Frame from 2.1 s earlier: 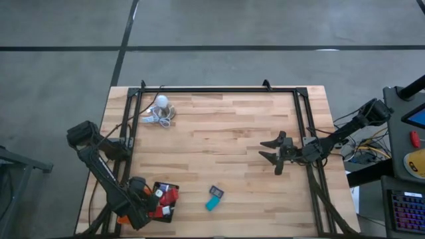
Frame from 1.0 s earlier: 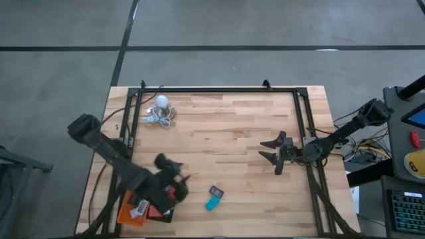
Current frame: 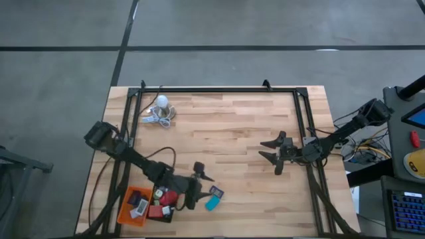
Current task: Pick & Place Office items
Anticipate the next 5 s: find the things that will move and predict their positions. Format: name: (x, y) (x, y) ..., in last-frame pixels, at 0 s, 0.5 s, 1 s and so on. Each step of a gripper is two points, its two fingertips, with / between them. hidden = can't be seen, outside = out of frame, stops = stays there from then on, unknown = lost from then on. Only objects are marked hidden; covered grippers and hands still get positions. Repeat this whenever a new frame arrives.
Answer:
robot's left gripper: (214, 181)/(211, 194) (223, 184)/(218, 196) (223, 184)/(219, 196) (221, 182)/(217, 193) (215, 170)/(214, 182) (213, 168)/(212, 180) (213, 174)/(212, 186) (212, 171)/(211, 183) (211, 173)/(210, 182) (210, 174)/(210, 180) (210, 170)/(210, 176)

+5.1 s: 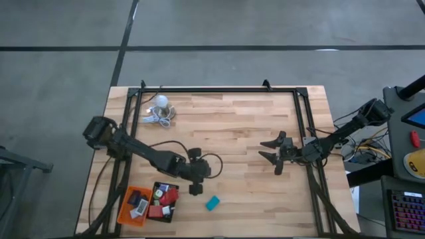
robot's left gripper: (208, 168)/(208, 175) (187, 163)/(190, 169) (162, 175)/(167, 178) (131, 195)/(137, 197) (136, 196)/(142, 197) (139, 196)/(147, 199) (137, 187)/(147, 191) (180, 170)/(186, 179) (202, 181)/(206, 191) (209, 194)/(213, 204) (211, 192)/(217, 201)

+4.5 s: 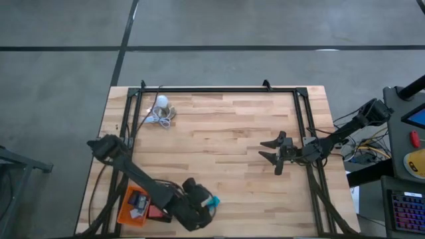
robot's left gripper: (209, 194)/(213, 204) (211, 192)/(217, 201) (212, 194)/(218, 203) (212, 194)/(217, 203) (210, 195)/(216, 203) (211, 196)/(215, 202) (212, 196)/(215, 202) (206, 183)/(211, 189) (185, 178)/(191, 183) (161, 194)/(168, 197) (139, 209)/(147, 210)

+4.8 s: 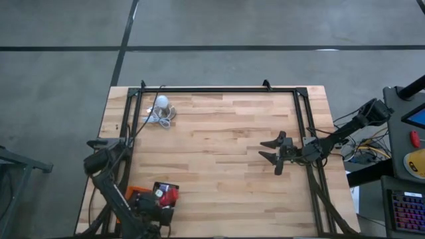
robot's left gripper: (148, 203)/(155, 205) (130, 210)/(138, 211) (133, 201)/(141, 202) (134, 200)/(143, 202) (134, 202)/(145, 204) (163, 181)/(172, 188) (206, 159)/(212, 168) (245, 158)/(245, 169) (236, 138)/(234, 148) (191, 126)/(191, 137) (169, 129)/(169, 138)

